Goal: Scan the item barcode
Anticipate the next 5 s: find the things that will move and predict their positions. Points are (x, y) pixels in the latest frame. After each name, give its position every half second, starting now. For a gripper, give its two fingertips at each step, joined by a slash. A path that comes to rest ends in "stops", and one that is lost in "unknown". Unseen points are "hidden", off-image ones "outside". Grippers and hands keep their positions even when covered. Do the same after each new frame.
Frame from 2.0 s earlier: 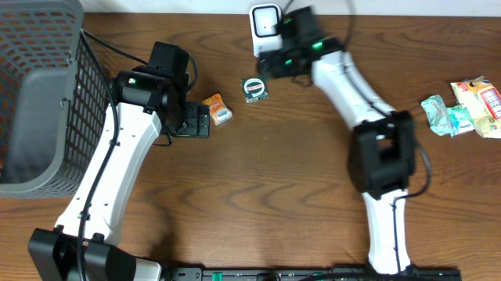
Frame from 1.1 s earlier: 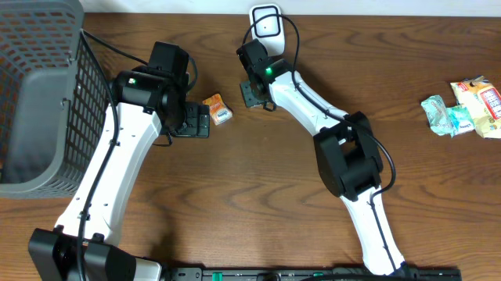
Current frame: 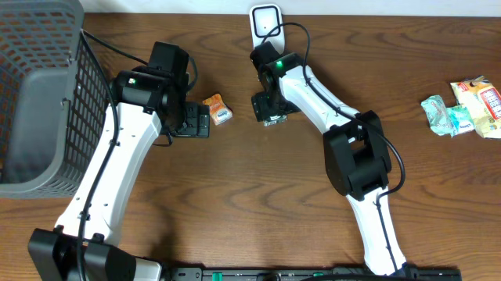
small dark green packet with white ring: (273, 113) (274, 115) (276, 117) (279, 114) (282, 108) (285, 102) (277, 105) (269, 107) (269, 109) stops
robot's right gripper: (262, 116)/(287, 110) (263, 116)/(282, 111) (261, 124)/(277, 124) (274, 99)/(281, 115) (278, 86)/(282, 107) (279, 92)/(284, 112) (271, 95)/(277, 115) (263, 97)/(269, 117) (264, 101)/(272, 120) stops

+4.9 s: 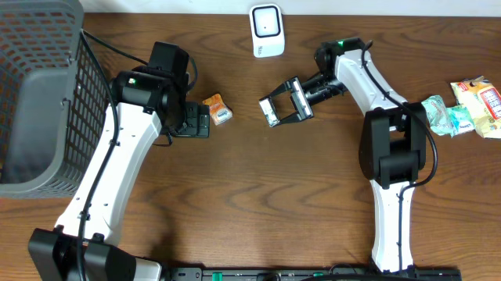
small dark green packet with white ring: (269, 112) (270, 113) (272, 114) (293, 121) (291, 124) (291, 124) (294, 124) hidden hidden hidden hidden
robot's right gripper: (262, 103)/(271, 122) (263, 104)/(271, 122) (264, 105)/(274, 123) (285, 120)/(302, 127) (280, 125)/(300, 123) (279, 123)/(304, 121) (283, 125)/(301, 124) (267, 73)/(285, 73) (257, 2)/(276, 2) outside outside

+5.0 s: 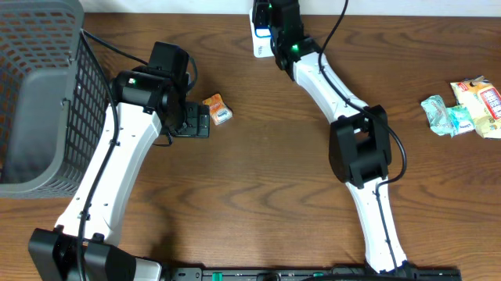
small orange and white packet: (218, 108) (218, 108) (218, 108) (218, 108) (218, 108) (218, 108) (220, 109) (231, 110) (240, 112) (240, 113) (246, 115)
robot's right gripper: outside (279, 9)/(297, 10) (384, 46)/(404, 49) (434, 99)/(467, 110) (428, 58)/(461, 75) (300, 59)/(326, 63) (216, 98)/(238, 96) (244, 116)/(246, 116) (255, 99)/(283, 97) (238, 112)/(255, 115) (242, 116)/(242, 116)

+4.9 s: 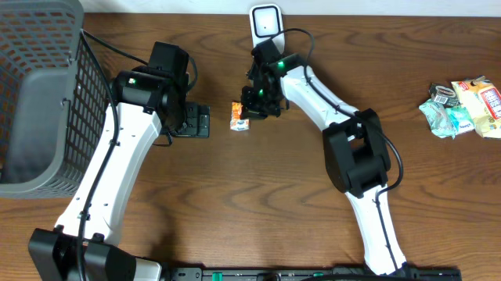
small orange and white packet: (240, 116) (271, 110) (284, 104) (293, 118) (297, 128) (297, 128) (296, 127) (300, 120) (302, 114) (303, 111) (298, 111)
robot's right gripper: (243, 117)/(243, 117) (275, 115)/(275, 115) (291, 109)/(291, 109) (293, 111)/(293, 111) (299, 126)/(324, 129) (289, 118)/(312, 121) (296, 131)/(298, 131) (304, 118)/(304, 118) (303, 116)/(303, 116) (304, 112)/(304, 112) (301, 110)/(301, 110)

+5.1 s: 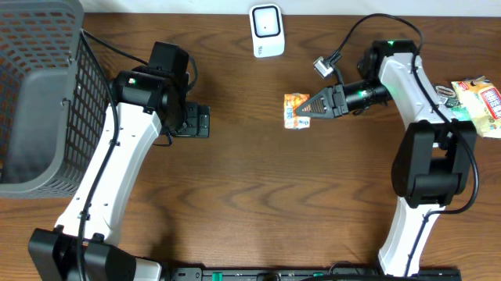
small orange and white packet: (297, 111) (296, 110) (296, 110) (295, 110) (292, 111) (287, 114) (287, 115) (291, 119) (283, 73) (287, 3) hidden
robot's right gripper: (297, 112)/(297, 112) (296, 111)/(296, 111) (296, 111)/(296, 111) (296, 111)/(296, 111) (292, 113)/(292, 113) (287, 115)/(287, 115) (287, 115)/(287, 115) (292, 118)/(292, 118) (286, 71)/(286, 71) (293, 2)/(293, 2) (275, 0)/(275, 0)

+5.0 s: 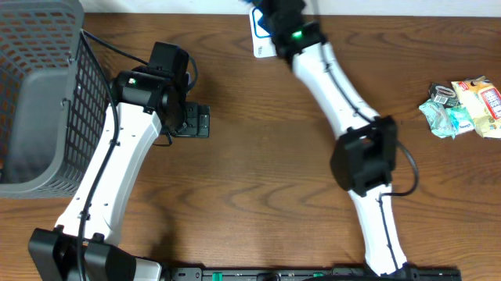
small orange and white packet: hidden hidden hidden hidden (460, 91) (467, 98) (475, 108) (478, 112) stops
robot's right gripper: (275, 0)/(275, 0) (277, 16)/(277, 16) (275, 20)/(275, 20) (323, 14)/(323, 14) (453, 70)/(453, 70) (455, 87)/(496, 99) (434, 78)/(471, 93) (431, 72)/(484, 75) (391, 159)/(439, 158) (386, 168)/(434, 168) (384, 162)/(432, 159)

